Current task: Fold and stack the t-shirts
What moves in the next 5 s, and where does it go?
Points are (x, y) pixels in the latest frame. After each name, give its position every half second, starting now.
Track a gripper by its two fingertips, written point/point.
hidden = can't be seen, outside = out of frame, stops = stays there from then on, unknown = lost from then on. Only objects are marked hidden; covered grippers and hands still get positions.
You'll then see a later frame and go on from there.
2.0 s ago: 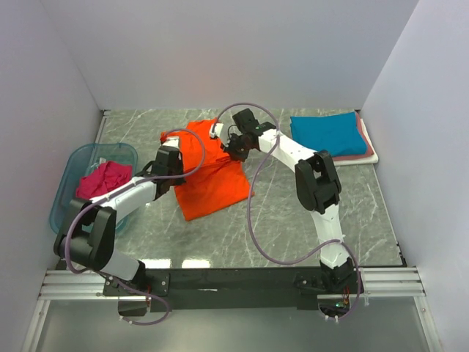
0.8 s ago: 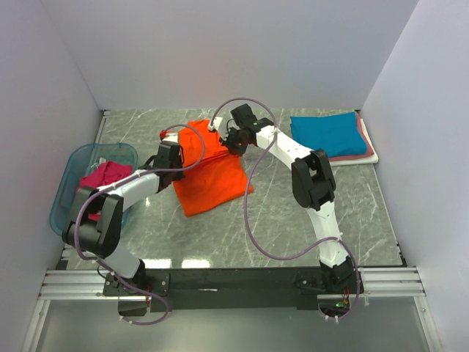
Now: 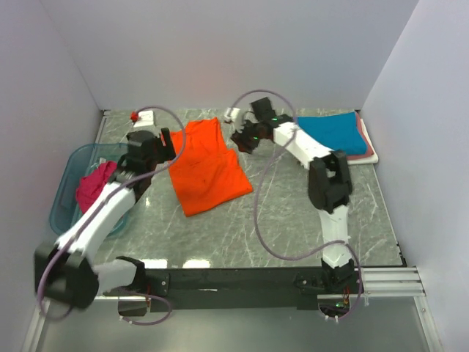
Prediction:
orange t-shirt: (206, 167) (206, 167) (206, 167) (206, 167) (206, 167) (207, 167) (212, 172) (223, 184) (227, 183) (228, 179) (227, 173)
robot's left gripper: (151, 148)/(172, 145) (190, 198)/(204, 216) (185, 205)/(193, 219) (184, 206)/(188, 212) (186, 208)/(187, 209) (186, 211)/(186, 212) (194, 214)/(195, 215) (202, 230)/(202, 231) (205, 221)/(205, 222) (194, 180)/(195, 181) (194, 158)/(194, 159)
robot's right gripper: (240, 151)/(244, 142) (259, 197)/(254, 182) (256, 194)/(251, 179) (251, 203)/(244, 189) (246, 200)/(241, 189) (242, 190)/(242, 190) (250, 202)/(250, 202) (260, 213)/(260, 213) (267, 212)/(267, 212) (253, 167)/(253, 167) (250, 149)/(250, 149)

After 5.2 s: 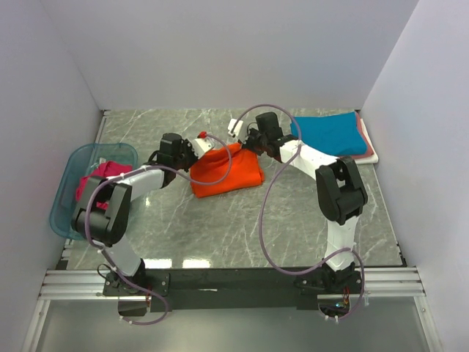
orange t-shirt: (226, 171) (226, 169) (226, 167) (226, 166) (226, 166) (226, 166) (225, 166) (222, 167) (237, 162) (254, 157) (273, 144)
robot's left gripper: (195, 154)/(195, 155) (195, 152)/(196, 153) (185, 138)/(199, 149) (166, 119)/(188, 122) (198, 164)/(211, 163) (195, 158)/(209, 155) (177, 153)/(194, 151) (169, 173)/(186, 171) (169, 180)/(185, 179) stops
robot's right gripper: (249, 145)/(249, 145) (249, 145)/(249, 145) (249, 143)/(257, 131) (256, 142)/(266, 134) (250, 160)/(261, 159) (245, 155)/(256, 156) (241, 155)/(251, 159) (243, 161)/(243, 161) (257, 150)/(257, 150) (272, 143)/(272, 143) (284, 125)/(284, 125)

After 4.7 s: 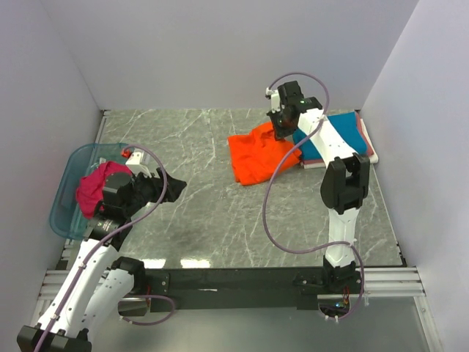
orange t-shirt: (262, 154) (278, 142) (289, 138) (295, 136) (301, 129) (306, 127) (311, 126) (313, 126) (315, 126) (318, 123) (321, 124)
robot's right gripper: (278, 138)/(278, 138) (289, 122)/(289, 122) (298, 119)/(298, 119) (304, 117)/(304, 117) (310, 109)/(310, 109) (315, 107)/(315, 107) (322, 105)/(322, 105) (326, 103)/(326, 103) (329, 102)/(329, 102) (338, 97)/(338, 97) (341, 103)/(341, 103)

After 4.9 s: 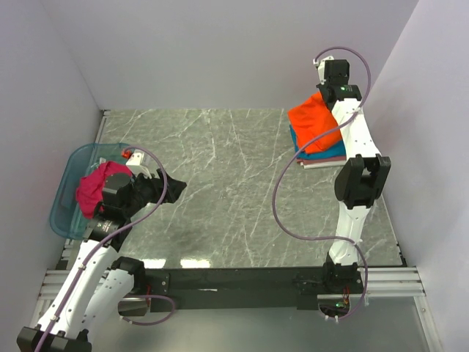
orange t-shirt: (320, 123) (325, 125) (329, 128) stops
robot's left gripper: (168, 181)/(185, 183) (169, 182)/(185, 183) (169, 182)/(185, 183) (169, 182)/(186, 184) (167, 181)/(184, 182) (160, 180)/(182, 181) (153, 183)/(177, 183) stops
robot's right gripper: (339, 102)/(339, 102) (348, 106)/(348, 106) (348, 110)/(348, 110) (347, 110)/(360, 105) (337, 108)/(353, 104) (298, 140)/(311, 135) (318, 129)/(321, 128) (347, 112)/(347, 112) (360, 134)/(360, 134) (364, 142)/(364, 142) (367, 141)/(367, 141)

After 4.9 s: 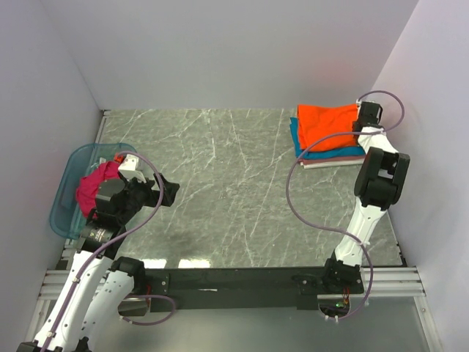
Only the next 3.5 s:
robot's left gripper: (155, 181)/(178, 184) (154, 181)/(178, 184) (154, 181)/(178, 184) (154, 182)/(178, 184) (154, 182)/(178, 184) (151, 180)/(175, 183) (144, 174)/(168, 172) (133, 173)/(159, 170)
robot's right gripper: (368, 143)/(368, 143) (347, 115)/(347, 115) (314, 110)/(314, 110) (307, 114)/(307, 113) (288, 118)/(289, 117) (283, 115)/(284, 113) (310, 159)/(330, 151) (331, 159)/(357, 162)

